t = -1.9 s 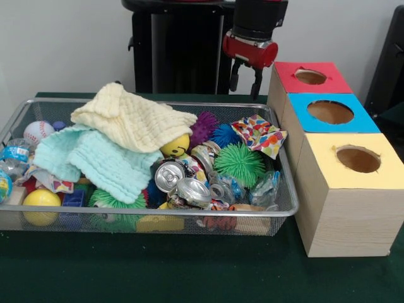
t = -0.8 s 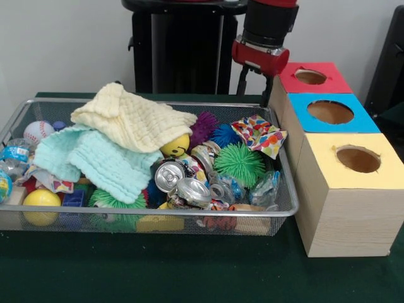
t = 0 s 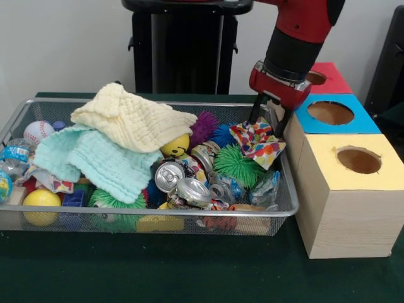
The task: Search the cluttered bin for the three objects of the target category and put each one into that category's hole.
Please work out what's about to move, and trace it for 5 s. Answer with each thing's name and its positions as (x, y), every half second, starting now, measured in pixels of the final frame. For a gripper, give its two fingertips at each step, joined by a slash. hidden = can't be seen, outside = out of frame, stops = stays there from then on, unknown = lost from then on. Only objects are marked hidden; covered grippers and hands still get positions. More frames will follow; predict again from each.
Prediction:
crumpled polka-dot paper: (258, 142) (257, 142) (256, 142) (256, 142) (255, 142) (252, 142) (250, 142) (249, 141) (250, 140) (251, 140) (256, 143)
gripper: (270, 133)/(252, 124) (266, 132)/(248, 121) (266, 132)/(248, 121) (265, 133)/(247, 122) (264, 133)/(246, 122) (257, 129)/(251, 126) (252, 126)/(252, 126) (252, 125)/(252, 125) (253, 125)/(253, 125) (253, 126)/(253, 126) (263, 132)/(245, 121)

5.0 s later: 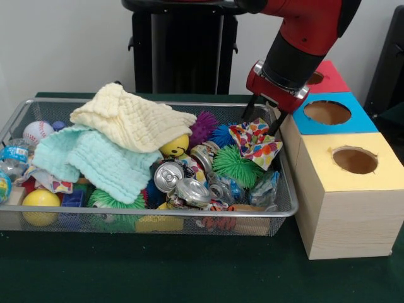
crumpled polka-dot paper: (256, 143) (256, 143) (256, 143) (256, 144) (256, 144) (255, 145) (255, 150) (259, 150) (259, 150) (260, 148) (259, 146)
crushed clear plastic bottle: (225, 188) (225, 188) (225, 188) (225, 188) (225, 188) (225, 188) (224, 189) (223, 188) (224, 190) (231, 189) (240, 186)
crushed silver can: (189, 194) (189, 194) (189, 194) (189, 194) (189, 194) (189, 194) (188, 195) (180, 196) (177, 197) (182, 200) (186, 201)
gripper: (263, 132)/(245, 121) (263, 132)/(245, 122) (264, 133)/(245, 122) (264, 134)/(245, 124) (264, 135)/(244, 125) (262, 136)/(243, 127) (245, 179)/(223, 170) (210, 212)/(187, 203) (197, 208)/(196, 207) (196, 193)/(196, 193) (216, 191)/(216, 191)

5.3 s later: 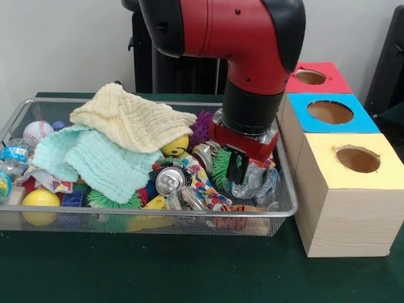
crumpled polka-dot paper: (258, 145) (256, 145) (255, 143) (255, 141) (254, 137) (252, 133) (251, 130) (250, 127) (249, 125) (248, 125) (244, 129)
crushed clear plastic bottle: (247, 182) (250, 179) (251, 178) (252, 176) (253, 173) (254, 170) (256, 166) (257, 158) (259, 150) stops
gripper: (227, 184)/(227, 184) (246, 171)/(246, 171) (253, 170)/(253, 170) (254, 170)/(254, 170) (256, 166)/(256, 166) (256, 161)/(256, 161) (257, 157)/(257, 157) (256, 143)/(256, 143) (248, 131)/(248, 131) (246, 129)/(246, 129) (239, 133)/(239, 133)

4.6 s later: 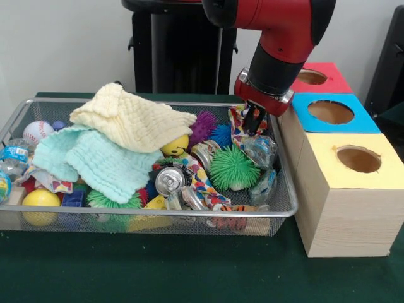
crumpled polka-dot paper: (247, 125) (243, 130) (240, 133) (242, 136) (243, 137) (243, 136) (248, 130) (265, 106) (279, 87) (279, 79) (266, 70)
crushed clear plastic bottle: (260, 151) (260, 152) (260, 153) (260, 154) (260, 154) (260, 154) (268, 156) (265, 192) (263, 201) stops
blue spiky ball with eyes: (224, 138) (223, 140) (223, 142) (222, 142) (222, 141) (222, 141) (228, 140) (241, 141) (246, 142) stops
gripper: (246, 129)/(246, 129) (238, 135)/(238, 135) (240, 146)/(227, 139) (243, 148)/(229, 140) (236, 145)/(236, 145) (236, 144)/(236, 144) (239, 137)/(239, 137) (261, 111)/(261, 111) (275, 89)/(275, 89) (274, 88)/(274, 88) (255, 87)/(255, 87)

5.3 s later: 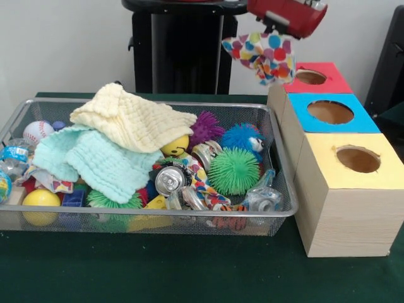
crumpled polka-dot paper: (262, 57) (295, 2) hidden hidden hidden hidden (336, 5) (322, 17) (311, 44) (296, 76) (268, 93)
gripper: (253, 80)/(253, 80) (274, 11)/(274, 11) outside outside outside outside (322, 3)/(322, 3) (314, 21)/(314, 21) (305, 46)/(305, 46) (294, 83)/(294, 83) (264, 104)/(264, 104)

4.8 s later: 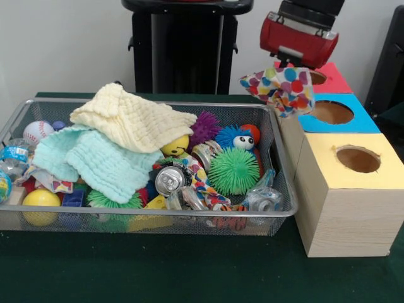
crumpled polka-dot paper: (282, 90) (249, 98) (241, 101) (236, 113) (230, 119) (227, 122) (230, 122) (246, 111) (273, 88) (284, 83) (271, 98)
gripper: (270, 102)/(270, 102) (241, 106)/(241, 106) (233, 109)/(233, 109) (228, 120)/(228, 120) (239, 131)/(219, 121) (238, 131)/(218, 121) (238, 132)/(218, 121) (256, 126)/(235, 115) (290, 100)/(266, 90) (301, 91)/(277, 82) (281, 116)/(258, 106)

